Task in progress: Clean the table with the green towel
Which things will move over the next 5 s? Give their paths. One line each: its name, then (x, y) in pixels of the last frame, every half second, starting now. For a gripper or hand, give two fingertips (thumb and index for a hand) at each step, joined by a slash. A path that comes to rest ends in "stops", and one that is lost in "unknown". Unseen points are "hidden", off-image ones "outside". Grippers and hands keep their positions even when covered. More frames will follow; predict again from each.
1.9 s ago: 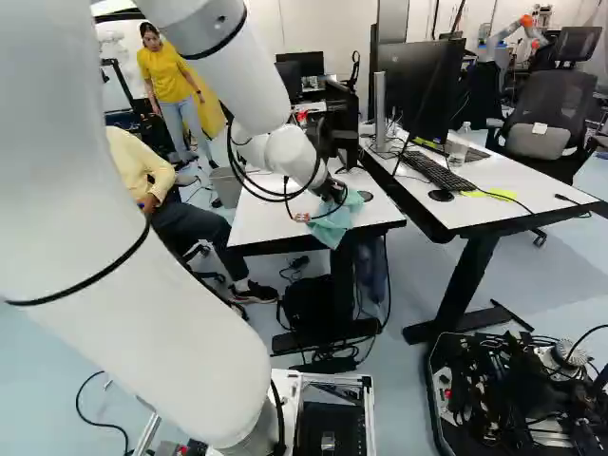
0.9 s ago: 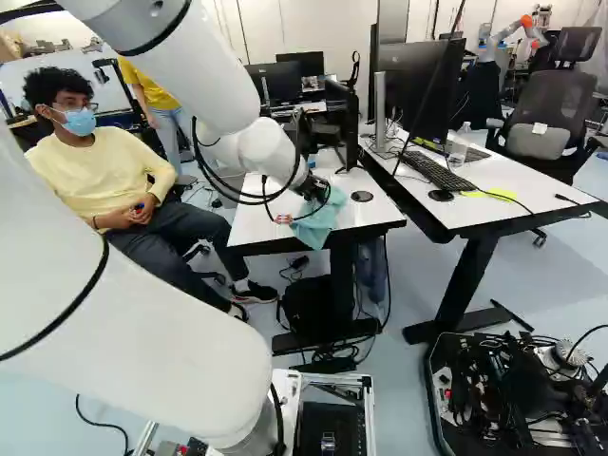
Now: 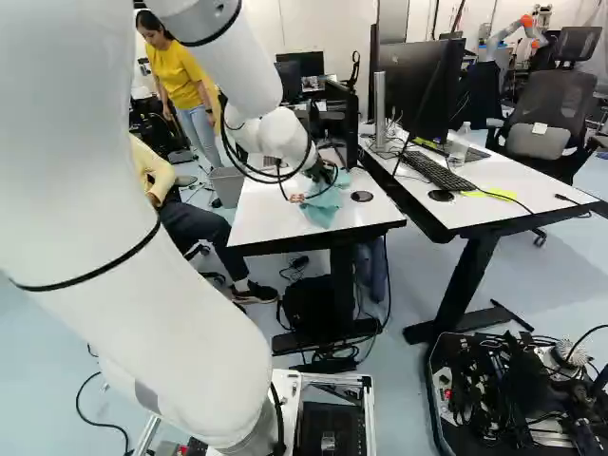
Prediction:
green towel: (324, 198) (329, 196) (331, 199) (331, 202) (330, 203) (329, 204) (329, 203) (327, 197) (321, 192) (315, 194) (309, 197)
robot's right gripper: (326, 183)/(332, 184) (330, 183)/(336, 184) (331, 188)/(337, 189) (331, 192)/(337, 192) (330, 198)/(335, 199) (329, 201)/(335, 201) (329, 197)/(335, 198) (330, 191)/(335, 191) (323, 186)/(329, 186) (311, 186)/(316, 186) (310, 191)/(315, 191)

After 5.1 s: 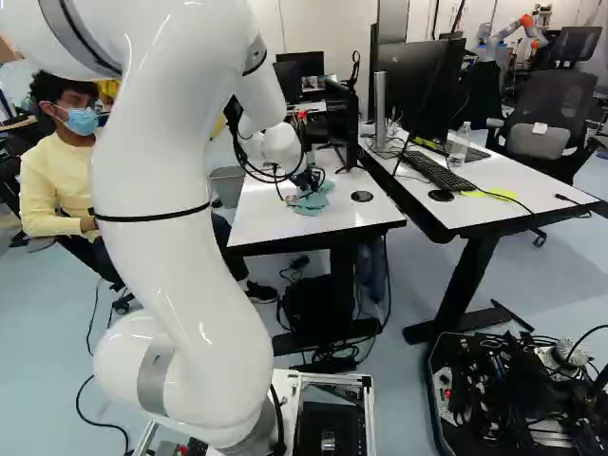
green towel: (311, 198) (319, 200) (329, 196) (321, 192) (312, 190) (303, 193) (304, 196) (311, 199) (315, 200) (310, 204) (300, 208)
robot's right gripper: (312, 192)/(317, 192) (324, 194)/(330, 194) (332, 190)/(338, 190) (325, 185)/(330, 185) (313, 183)/(318, 184) (302, 187)/(307, 187) (305, 192)/(311, 192) (318, 192)/(323, 193) (320, 190)/(325, 190) (314, 190)/(320, 191) (302, 194)/(308, 194)

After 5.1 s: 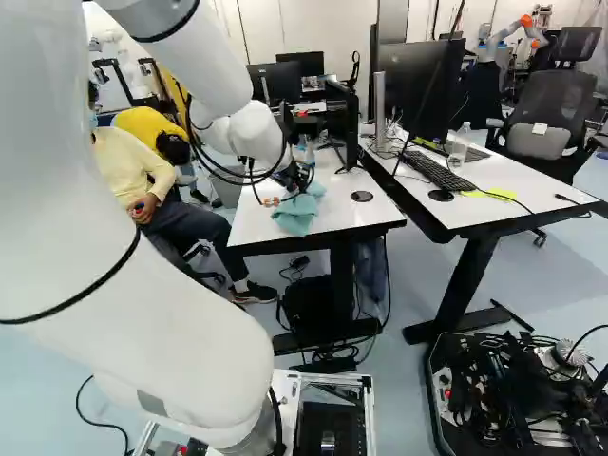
green towel: (297, 209) (296, 208) (303, 203) (316, 202) (326, 199) (327, 199) (325, 204) (324, 207) (326, 203) (328, 200) (327, 199)
silver game controller: hidden (550, 424) (527, 398) (526, 394) (531, 395) stops
hand on the left: outside (561, 427)/(514, 412) (538, 399)/(494, 390) (536, 396)/(492, 387) (541, 398)/(497, 385) (542, 400)/(499, 386) (543, 401)/(500, 387) (543, 401)/(500, 387) (539, 399)/(500, 387) stops
hand on the right: outside (566, 417)/(537, 402) (542, 392)/(521, 383) (540, 387)/(519, 380) (544, 389)/(523, 379) (548, 393)/(524, 379) (548, 393)/(524, 380) (549, 394)/(524, 380) (550, 391)/(524, 380) (551, 388)/(524, 380) (552, 386)/(524, 380)
robot's right gripper: (301, 194)/(307, 194) (299, 192)/(306, 193) (305, 188)/(311, 188) (319, 187)/(325, 188) (330, 187)/(336, 188) (331, 188)/(336, 189) (329, 194)/(335, 194) (328, 200)/(334, 200) (328, 202)/(333, 202) (334, 195)/(339, 196) (331, 189)/(336, 190)

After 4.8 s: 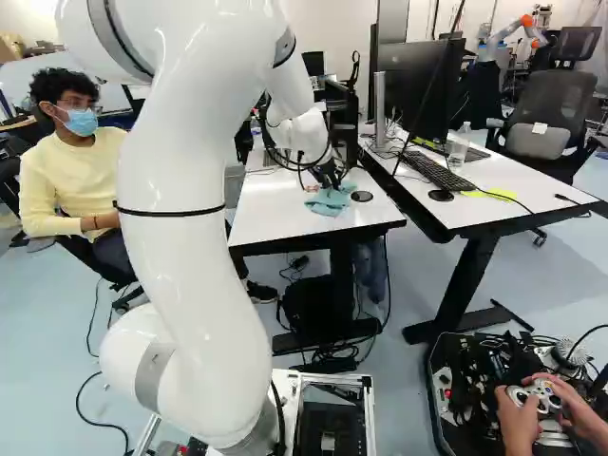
green towel: (330, 199) (322, 199) (314, 199) (307, 199) (313, 200) (323, 198) (327, 194) (318, 192) (310, 194) (305, 196) (301, 197)
hand on the left: (533, 397)/(500, 387) (538, 400)/(500, 386) (543, 402)/(500, 385) (548, 405)/(501, 385) (546, 402)/(501, 385) (540, 398)/(501, 384) (536, 396)/(501, 384) (542, 402)/(504, 384) (545, 401)/(502, 385) (548, 403)/(503, 383) (549, 405)/(503, 382)
robot's right gripper: (333, 191)/(339, 192) (324, 187)/(329, 188) (311, 187)/(317, 188) (308, 193)/(313, 193) (317, 197)/(323, 198) (329, 194)/(335, 194) (330, 187)/(336, 188) (319, 185)/(324, 186) (309, 188)/(314, 188) (308, 185)/(313, 185) (302, 185)/(308, 185)

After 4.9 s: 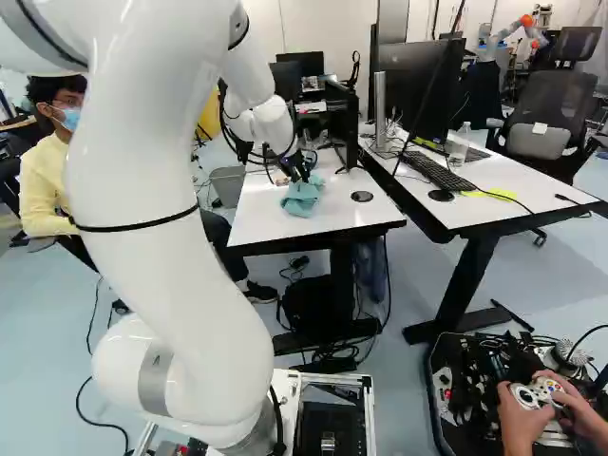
green towel: (302, 197) (296, 199) (294, 197) (288, 198) (273, 202) (258, 206) (247, 210) (247, 214) (249, 217) stops
silver game controller: (537, 394) (537, 393) (537, 392) (538, 393) (538, 393) (539, 394) (538, 400) (539, 402) (541, 404) stops
hand on the left: (550, 407)/(503, 382) (547, 401)/(502, 381) (548, 400)/(502, 381) (545, 402)/(504, 381) (546, 400)/(506, 380) (546, 399)/(506, 379) (535, 392)/(502, 385) (531, 389)/(501, 387) (528, 388)/(502, 388) (526, 387)/(503, 388) (523, 386)/(502, 390)
hand on the right: (554, 395)/(533, 375) (554, 396)/(533, 375) (553, 393)/(526, 375) (553, 392)/(526, 376) (552, 387)/(525, 377) (553, 383)/(527, 379) (555, 388)/(526, 382) (555, 390)/(527, 384) (554, 391)/(528, 385) (553, 393)/(530, 386) (550, 395)/(529, 387)
robot's right gripper: (303, 184)/(309, 185) (299, 186)/(305, 186) (297, 183)/(303, 184) (291, 184)/(297, 184) (276, 188)/(282, 188) (260, 192)/(266, 191) (248, 195)/(254, 194) (235, 194)/(265, 192) (229, 193)/(269, 189) (230, 194)/(271, 190) (235, 195)/(275, 192)

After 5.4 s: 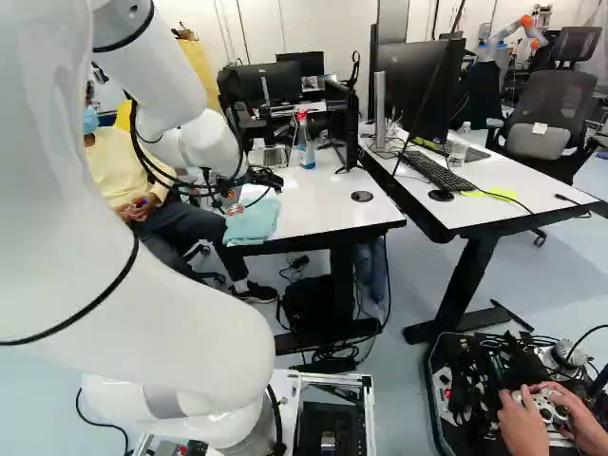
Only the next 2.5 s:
silver game controller: (542, 408) (555, 423) (563, 429) (564, 432) (556, 430) (548, 428)
hand on the left: (524, 386)/(503, 390) (535, 403)/(516, 404) (544, 407)/(523, 408) (546, 408)/(524, 410) (536, 406)/(516, 410) (525, 404)/(507, 409)
hand on the right: (551, 396)/(530, 388) (572, 415)/(547, 401) (578, 421)/(554, 407) (579, 423)/(554, 410) (571, 420)/(545, 408) (562, 417)/(536, 406)
robot's right gripper: (240, 197)/(280, 194) (248, 200)/(288, 198) (256, 203)/(295, 202) (260, 206)/(300, 205) (262, 208)/(303, 208) (263, 209)/(304, 209)

